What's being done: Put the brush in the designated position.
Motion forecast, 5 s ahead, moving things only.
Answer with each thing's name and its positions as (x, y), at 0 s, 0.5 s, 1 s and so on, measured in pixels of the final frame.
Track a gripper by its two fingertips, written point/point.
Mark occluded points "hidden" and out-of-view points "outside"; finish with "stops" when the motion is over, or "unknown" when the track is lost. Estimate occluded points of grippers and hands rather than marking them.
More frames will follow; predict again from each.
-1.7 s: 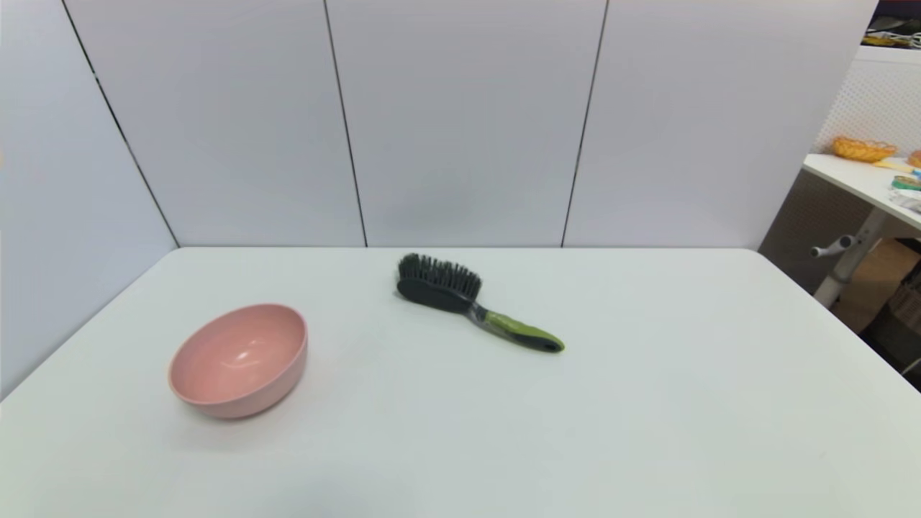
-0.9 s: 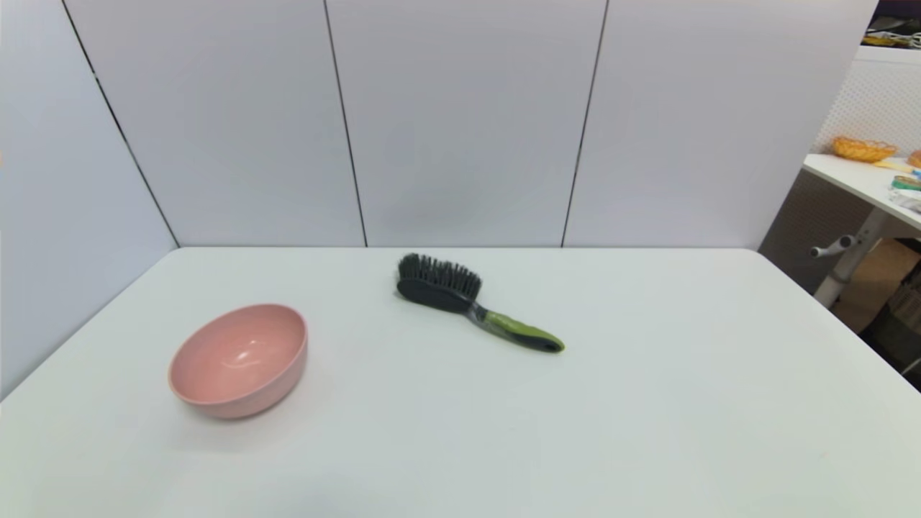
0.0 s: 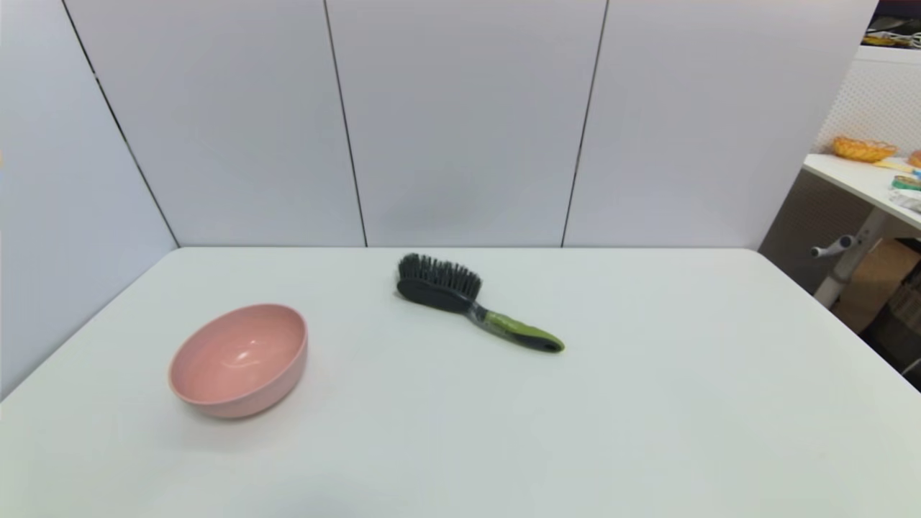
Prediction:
robot's left gripper: outside (26, 425)/(122, 475) (207, 287)/(272, 341) (349, 275)/(405, 324) (420, 259)/(476, 302) (457, 278)/(523, 299) (435, 275)/(500, 291) (431, 281)/(495, 300) (429, 278)/(495, 288) (430, 284)/(497, 280) (425, 287)/(491, 278)

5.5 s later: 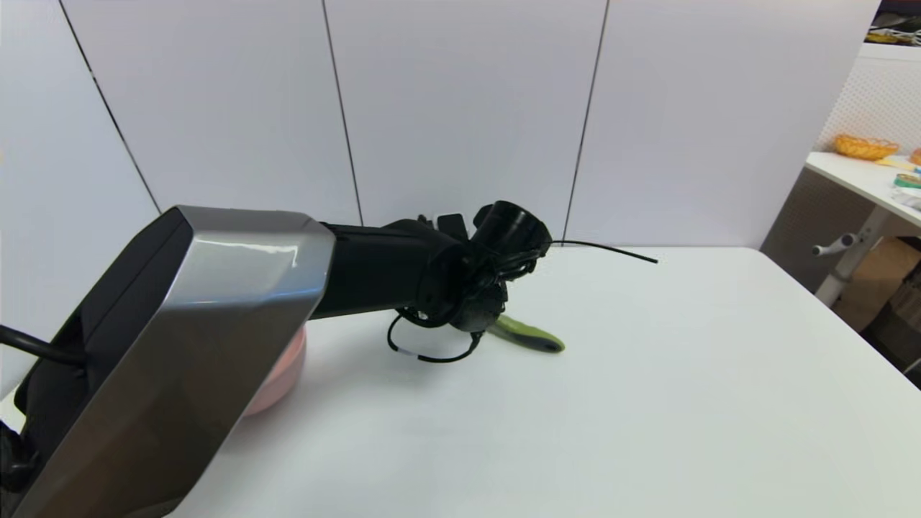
green-handled brush with black bristles: (472, 304) (472, 304) (472, 304) (472, 304) (472, 304) (472, 304) (472, 304) (471, 306) (462, 313) (455, 315) (441, 304)
robot's left gripper: (428, 295)/(493, 289) (432, 303)/(496, 299) (435, 306)/(498, 302) (432, 307)/(494, 299) (426, 305)/(486, 295) (426, 305)/(486, 296) (427, 308)/(488, 300) (427, 309)/(488, 301) (444, 307)/(471, 304) (451, 308)/(460, 307) (435, 297)/(444, 297)

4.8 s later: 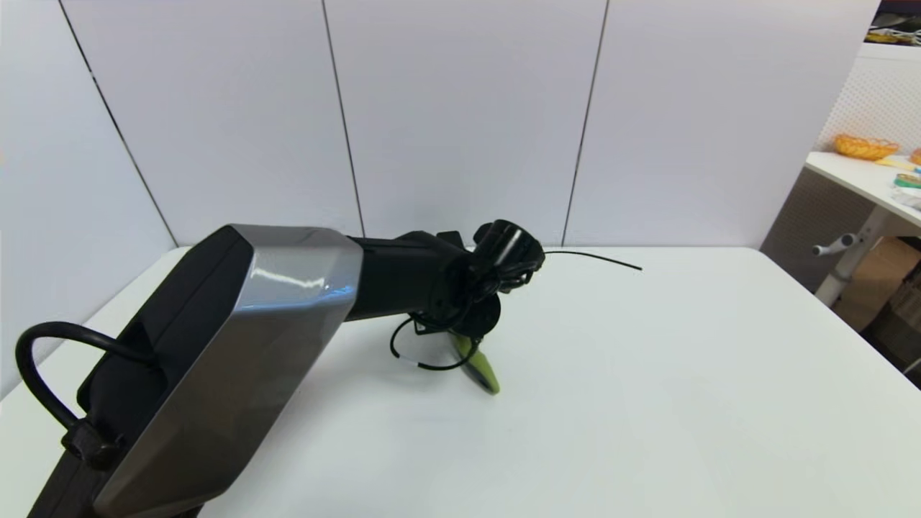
green-handled brush with black bristles: (452, 314) (425, 289) (350, 253) (226, 231) (108, 232) (69, 260) (94, 289) (127, 302) (154, 307) (173, 307) (188, 308)
robot's left gripper: (447, 304)/(456, 304) (414, 283)/(423, 282) (346, 250)/(357, 250) (205, 223)/(219, 222) (76, 235)/(92, 235) (67, 258)/(80, 261) (97, 285)/(108, 289) (133, 298)/(142, 302) (159, 301)/(167, 306) (179, 297)/(186, 301) (193, 298)/(200, 302)

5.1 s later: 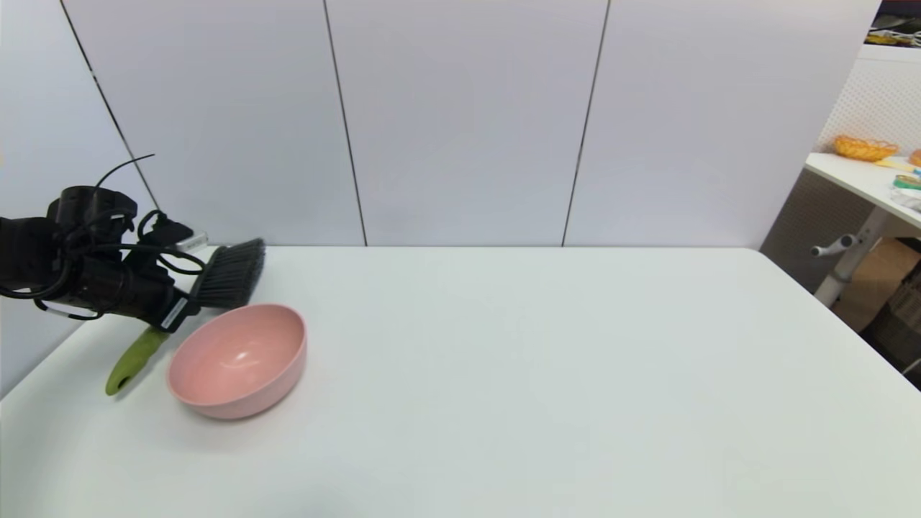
robot's left gripper: (195, 302)/(202, 306) (199, 304)/(206, 308) (202, 303)/(208, 307) (204, 306)/(210, 310) (189, 292)/(220, 311) (123, 232)/(178, 258) outside/(66, 207) outside outside/(24, 511) outside outside

